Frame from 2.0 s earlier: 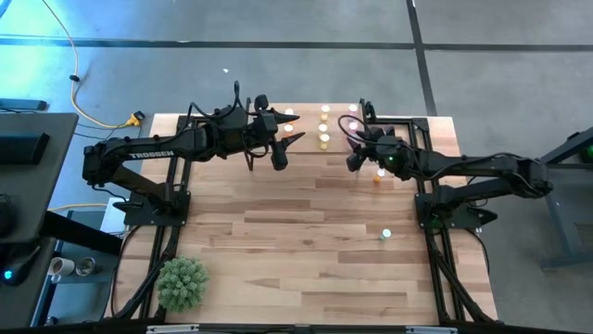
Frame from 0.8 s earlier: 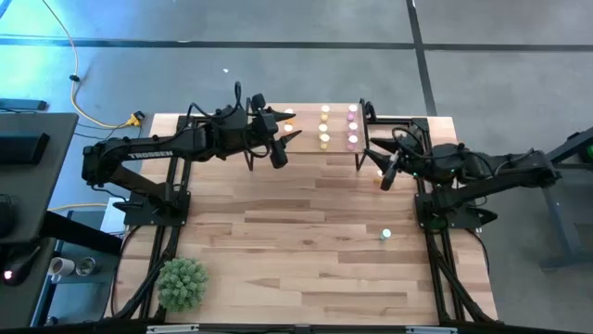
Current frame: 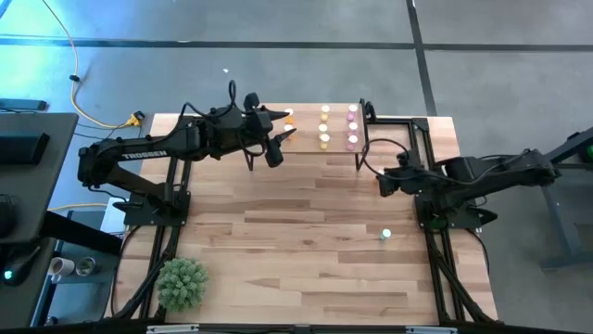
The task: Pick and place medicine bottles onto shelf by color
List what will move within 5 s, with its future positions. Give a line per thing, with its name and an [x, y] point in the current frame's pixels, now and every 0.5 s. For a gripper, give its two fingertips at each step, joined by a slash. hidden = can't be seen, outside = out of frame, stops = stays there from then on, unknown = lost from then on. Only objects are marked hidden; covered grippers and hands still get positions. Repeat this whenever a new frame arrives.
robot's right gripper: [377, 176]/[384, 173] [375, 191]/[382, 190] [372, 204]/[379, 202] [376, 205]/[384, 202] [379, 206]/[387, 203] [382, 205]/[391, 202] [382, 198]/[391, 194] [382, 198]/[390, 193] [383, 190]/[391, 185] [384, 184]/[393, 182] [388, 178]/[396, 176]

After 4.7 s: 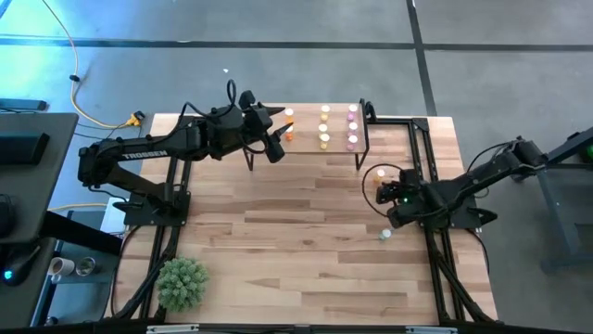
robot's right gripper: [383, 182]/[391, 181] [392, 176]/[400, 173] [391, 174]/[398, 170] [385, 179]/[392, 175] [380, 182]/[389, 179] [372, 184]/[381, 182] [368, 184]/[379, 184] [373, 177]/[386, 178] [374, 174]/[385, 174] [376, 177]/[382, 177] [376, 181]/[381, 181]

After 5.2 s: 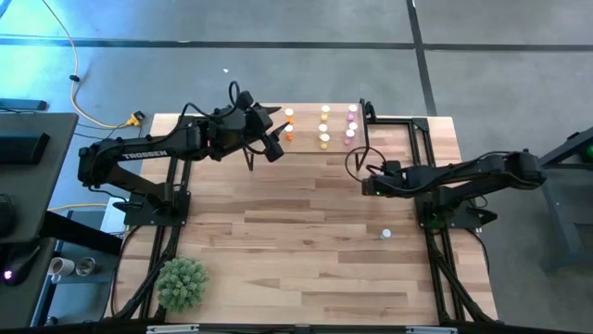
orange medicine bottle with white cap: hidden hidden [341, 173] [322, 166] [313, 164] [304, 163] [297, 161] [297, 153] [285, 127] [281, 122] [284, 130]
robot's left gripper: [281, 108]/[289, 121] [281, 123]/[286, 135] [289, 150]/[290, 163] [291, 161]/[291, 174] [294, 162]/[294, 175] [295, 161]/[295, 173] [295, 164]/[295, 170] [295, 161]/[295, 167] [282, 126]/[286, 131] [277, 122]/[281, 126] [283, 139]/[287, 144]
robot's right gripper: [377, 185]/[381, 185] [364, 186]/[368, 186] [340, 175]/[343, 174] [317, 168]/[320, 166] [298, 168]/[301, 164] [296, 166]/[299, 163] [297, 166]/[299, 162] [297, 162]/[302, 155] [307, 133]/[314, 124] [306, 92]/[309, 81] [292, 127]/[295, 116]

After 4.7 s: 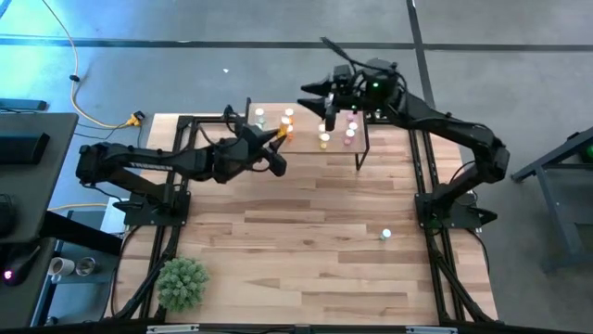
orange medicine bottle with white cap: [283, 127] [285, 131] [287, 136] [289, 140] [289, 136] [289, 132] [288, 140] stops
robot's left gripper: [281, 129]/[285, 133] [285, 142]/[289, 147] [288, 142]/[291, 148] [288, 142]/[291, 148] [287, 141]/[292, 149] [269, 136]/[277, 148] [253, 135]/[261, 146] stops
robot's right gripper: [299, 100]/[302, 88] [290, 137]/[291, 125] [289, 143]/[290, 132] [289, 141]/[290, 136] [289, 140]/[290, 135] [288, 132]/[290, 127] [285, 144]/[287, 138] stops

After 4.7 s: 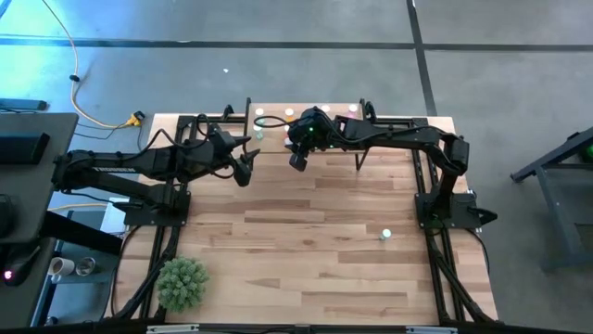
robot's left gripper: [252, 139]/[260, 150] [252, 139]/[259, 150] [252, 139]/[259, 150] [251, 139]/[259, 150] [251, 139]/[259, 151] [251, 139]/[259, 151] [248, 125]/[258, 137] [243, 114]/[254, 125] stops
robot's right gripper: [287, 145]/[289, 140] [288, 148]/[291, 140] [287, 147]/[290, 139] [288, 145]/[292, 137] [290, 140]/[294, 132] [308, 115]/[314, 107] [337, 91]/[345, 86] [351, 120]/[361, 118] [344, 136]/[356, 136] stops

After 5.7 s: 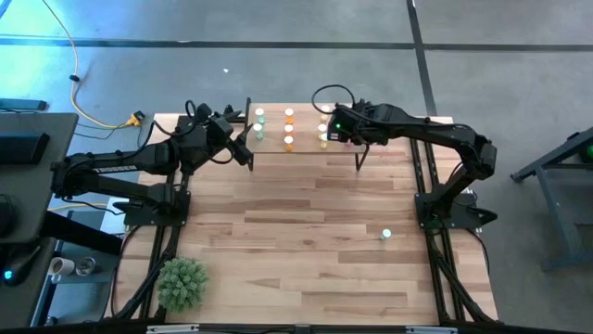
robot's left gripper: [242, 112]/[253, 124] [242, 112]/[252, 124] [242, 112]/[252, 124] [242, 112]/[252, 124] [242, 112]/[252, 123] [242, 112]/[252, 123] [242, 112]/[252, 124] [242, 112]/[252, 123] [241, 112]/[252, 123] [249, 122]/[257, 134] [251, 124]/[259, 137]
robot's right gripper: [346, 134]/[357, 135] [346, 136]/[353, 137] [349, 140]/[356, 140] [351, 141]/[358, 140] [349, 140]/[356, 139] [349, 141]/[356, 140] [348, 141]/[357, 139] [347, 140]/[356, 139] [349, 130]/[359, 128] [349, 152]/[358, 148] [358, 191]/[368, 188]

